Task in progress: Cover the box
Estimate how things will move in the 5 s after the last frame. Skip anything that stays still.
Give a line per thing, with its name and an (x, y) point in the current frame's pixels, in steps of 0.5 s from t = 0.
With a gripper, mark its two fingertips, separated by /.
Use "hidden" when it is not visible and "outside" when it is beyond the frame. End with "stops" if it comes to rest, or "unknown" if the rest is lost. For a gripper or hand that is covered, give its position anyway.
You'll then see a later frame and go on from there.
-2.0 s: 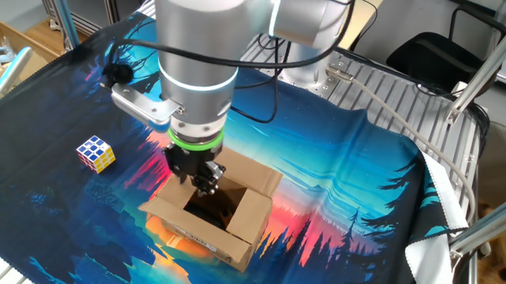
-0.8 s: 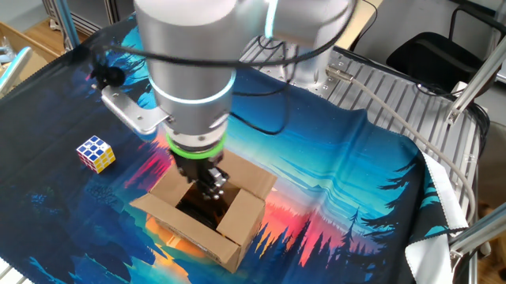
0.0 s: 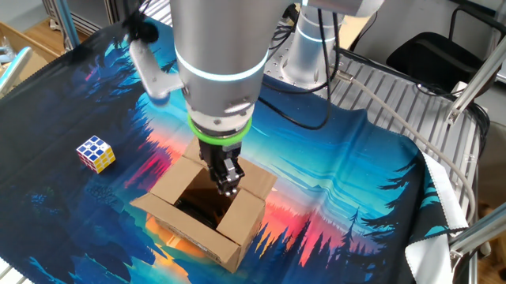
black two-finger gripper: (226, 196)/(213, 177) (219, 187)/(213, 168) (210, 176)/(213, 156) (209, 174)/(216, 155) (213, 176)/(215, 159) (208, 180)/(213, 162) (189, 195)/(201, 177) (180, 211)/(200, 190) (174, 228)/(193, 207) (174, 240)/(192, 217) (177, 242)/(195, 219)

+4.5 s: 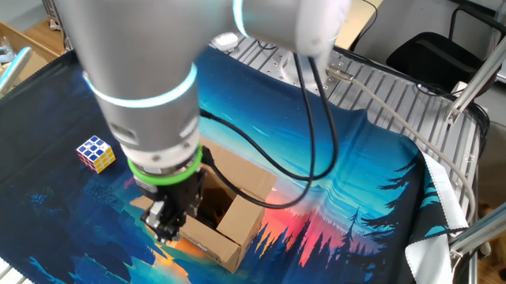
black two-finger gripper: (174, 240)/(192, 217) (177, 242)/(195, 219) (180, 244)/(198, 221) (183, 244)/(200, 222) (185, 234)/(202, 217) (188, 225)/(202, 211) (193, 216)/(206, 202) (191, 215)/(204, 199) (191, 211)/(204, 194) (191, 206)/(205, 188) (191, 205)/(204, 187)

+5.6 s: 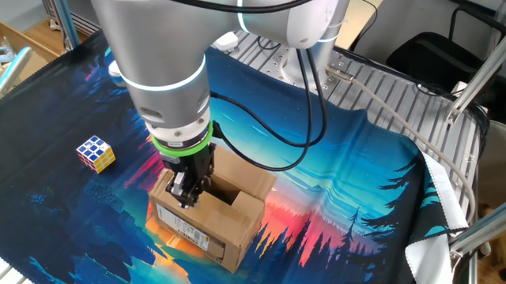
black two-finger gripper: (189, 207)/(202, 189) (192, 208)/(206, 191) (193, 210)/(206, 192) (191, 212)/(204, 194) (190, 213)/(204, 195) (191, 211)/(205, 193) (193, 209)/(205, 190) (195, 206)/(206, 187) (197, 211)/(209, 193) (195, 204)/(207, 185) (198, 189)/(209, 171)

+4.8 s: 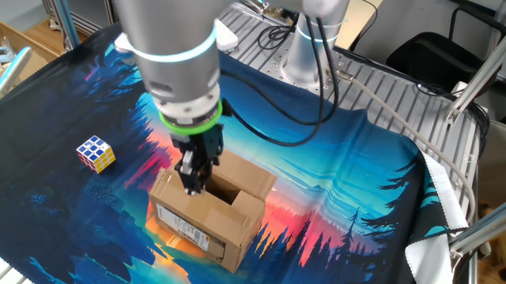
black two-finger gripper: (195, 195)/(206, 177) (204, 180)/(214, 162) (218, 165)/(226, 148) (226, 159)/(233, 143) (234, 163)/(239, 146) (231, 170)/(236, 154) (228, 174)/(234, 158) stops

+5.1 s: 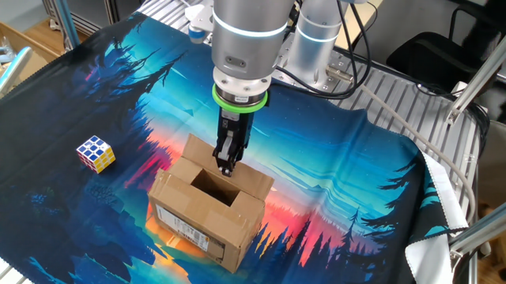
black two-finger gripper: (226, 176)/(232, 160) (217, 193)/(225, 177) (211, 204)/(220, 189) (211, 199)/(220, 184) (207, 202)/(217, 186) (207, 210)/(217, 195) (208, 216)/(217, 202) stops

